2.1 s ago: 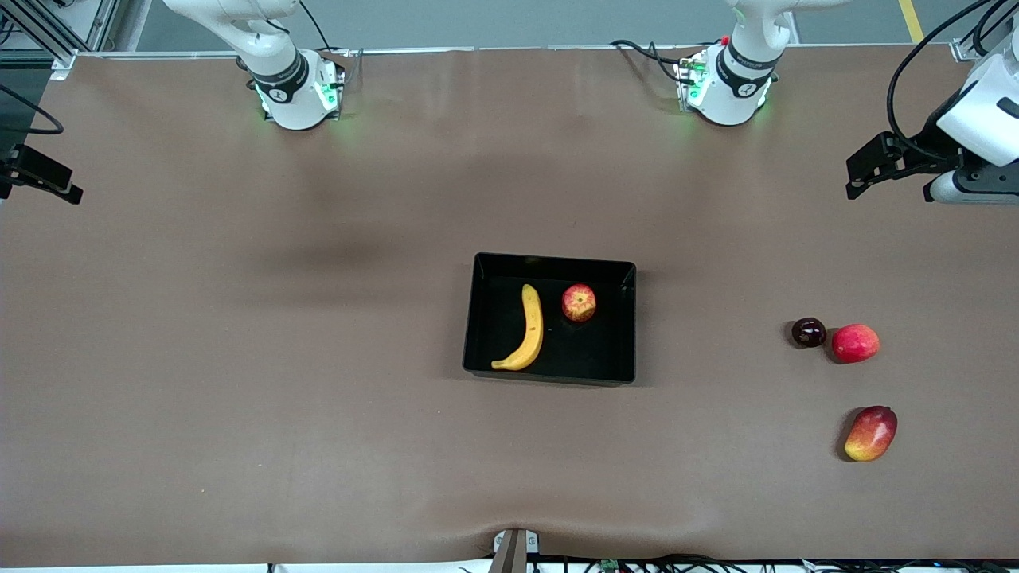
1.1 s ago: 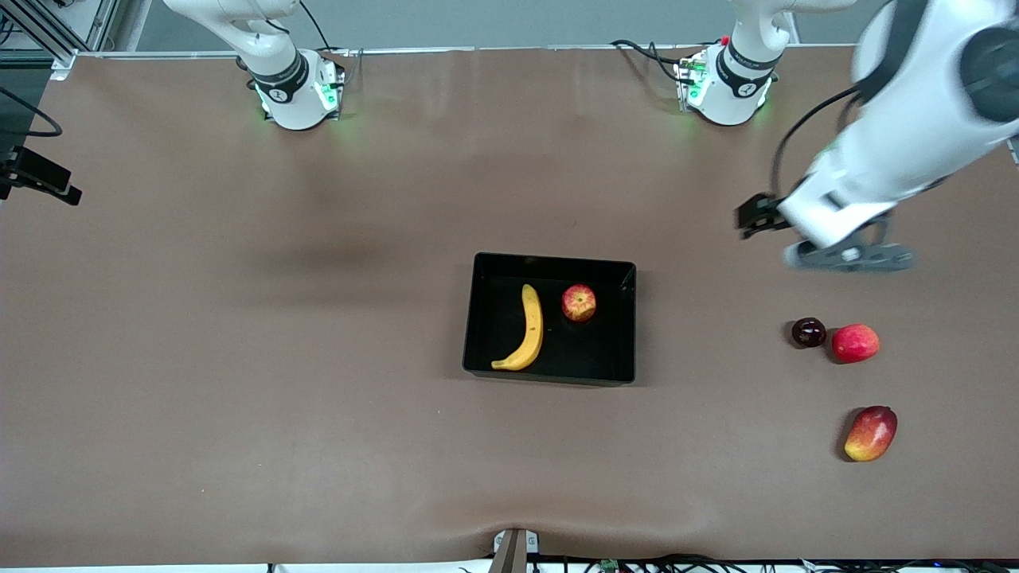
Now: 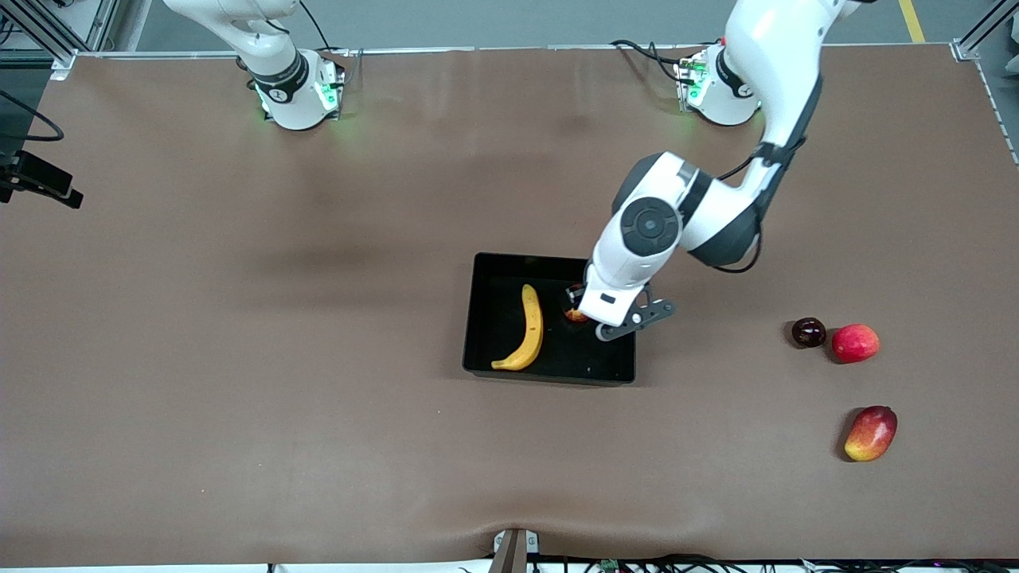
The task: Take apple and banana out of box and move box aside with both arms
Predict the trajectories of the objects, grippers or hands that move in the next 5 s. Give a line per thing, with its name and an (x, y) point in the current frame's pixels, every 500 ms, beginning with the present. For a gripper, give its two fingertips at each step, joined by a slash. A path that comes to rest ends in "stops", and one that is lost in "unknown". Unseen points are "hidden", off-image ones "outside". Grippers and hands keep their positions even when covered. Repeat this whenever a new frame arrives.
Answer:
red-yellow apple: (580, 302) (580, 302) hidden hidden (634, 325) (719, 344) (749, 352) (758, 357) (766, 361) hidden (769, 361)
robot's left gripper: (573, 305)/(615, 288) (565, 314)/(602, 293) (565, 311)/(591, 295) (565, 319)/(593, 304) (629, 330)/(662, 314) (718, 352)/(751, 340) (757, 367)/(787, 355) (756, 368)/(786, 356) (748, 378)/(790, 362) (708, 361)/(755, 349) (607, 327)/(653, 316)
robot's right gripper: (12, 197)/(78, 202) (12, 197)/(78, 202) (17, 201)/(82, 206) (17, 201)/(82, 207) (20, 203)/(85, 209) (22, 205)/(87, 210) (22, 205)/(87, 210) (22, 205)/(87, 210) (23, 205)/(87, 211) stops

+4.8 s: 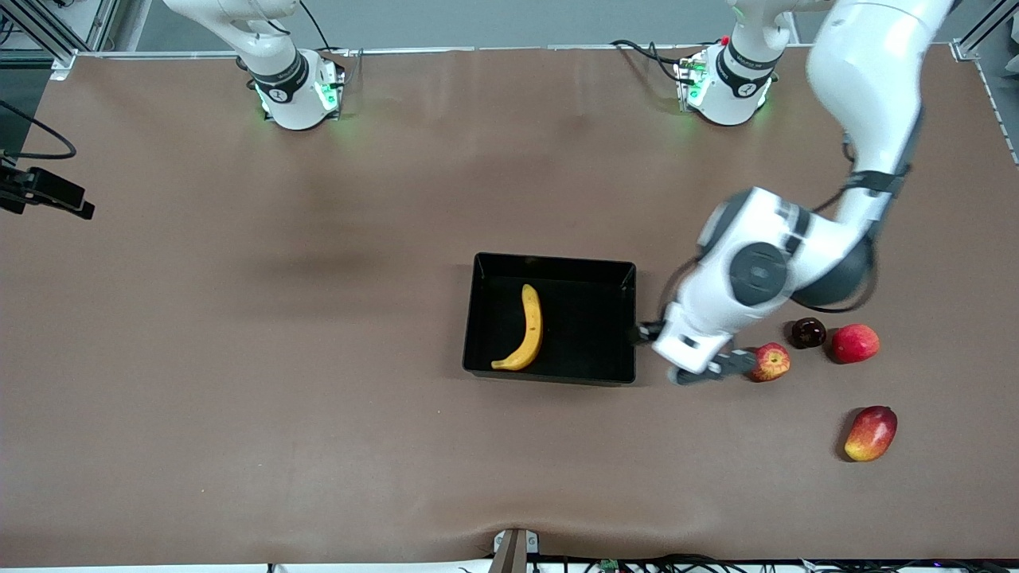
yellow banana: (525, 331) (525, 331) (525, 331) (525, 331) (524, 335) (521, 343) (588, 356) (665, 369) (733, 384) (780, 399) (811, 409)
robot's left gripper: (644, 341)/(691, 330) (558, 317)/(603, 306) (524, 322)/(567, 316) (503, 324)/(546, 322) (513, 326)/(534, 325) (518, 335)/(533, 334) (535, 356)/(552, 354) (643, 363)/(663, 362) (757, 376)/(777, 377) (813, 397)/(832, 400) (813, 403)/(832, 406)
robot's right gripper: (26, 208)/(89, 213) (35, 216)/(98, 221) (37, 217)/(99, 222) (41, 220)/(102, 225) (54, 229)/(114, 234) (69, 237)/(127, 241) (127, 242)/(179, 242) (286, 265)/(339, 267) (381, 307)/(429, 305) (440, 326)/(480, 323) (462, 338)/(479, 336)

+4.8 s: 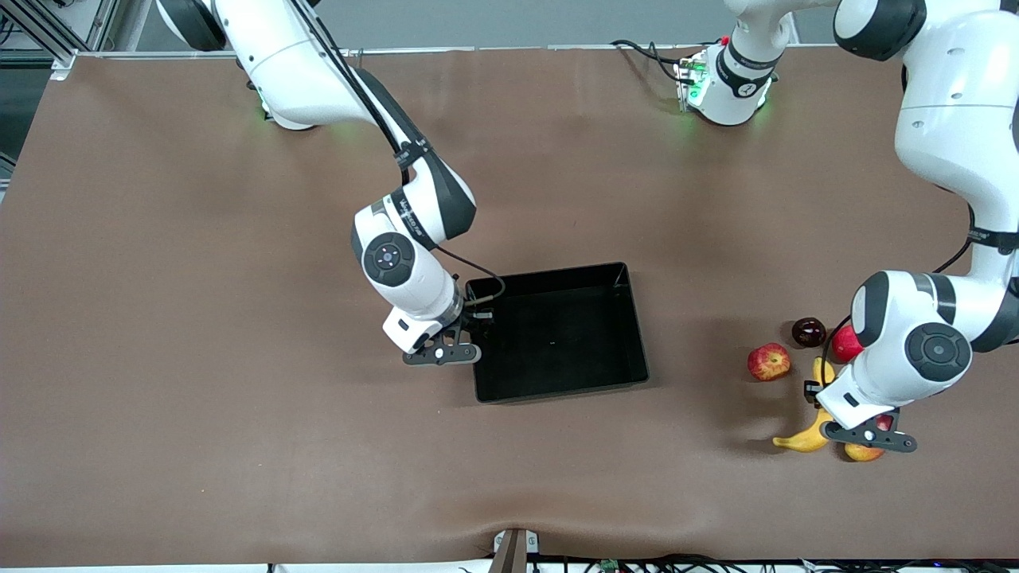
black rectangular box: (557, 333) (526, 334) (495, 336) (456, 337) (379, 333) (302, 329) (243, 323) (231, 315) stops
robot's left gripper: (819, 404)/(838, 407) (806, 403)/(824, 406) (808, 406)/(858, 412) (835, 380)/(897, 383) (861, 322)/(930, 322) (870, 258)/(944, 257) (865, 218)/(936, 218) (852, 206)/(922, 207) stops
robot's right gripper: (458, 336)/(485, 333) (470, 337)/(474, 337) (452, 339)/(454, 338) (352, 331)/(355, 331) (256, 329)/(258, 329) (176, 320)/(179, 320) (155, 320)/(157, 320) (153, 313)/(155, 313) (152, 309)/(167, 308) (89, 345)/(132, 339) (2, 357)/(62, 343)

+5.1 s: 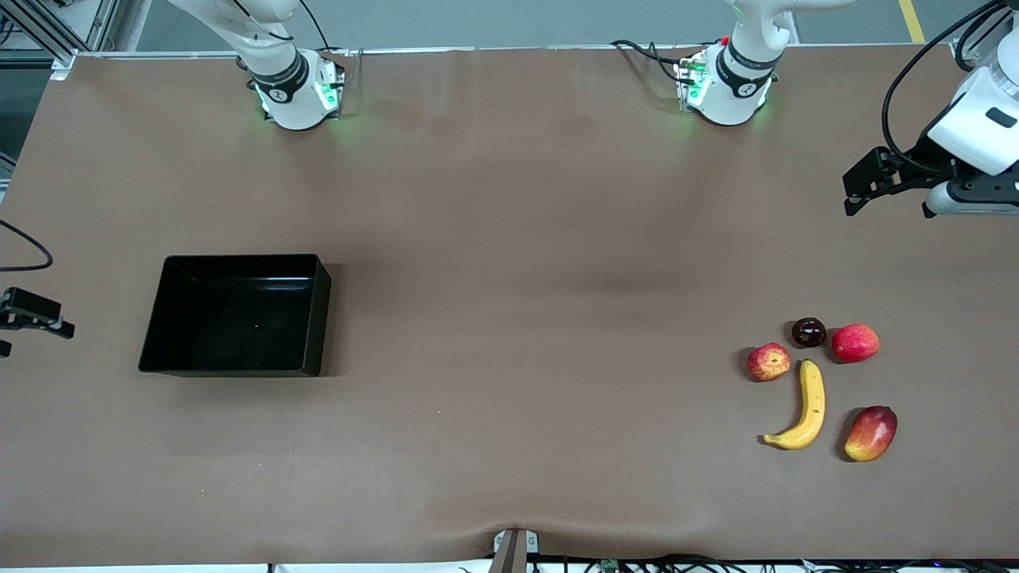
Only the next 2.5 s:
robot's right gripper: (8, 352)/(68, 335) (41, 300)/(105, 287) (38, 209)/(109, 204) outside/(56, 186) (2, 197)/(72, 198) (13, 194)/(82, 193)

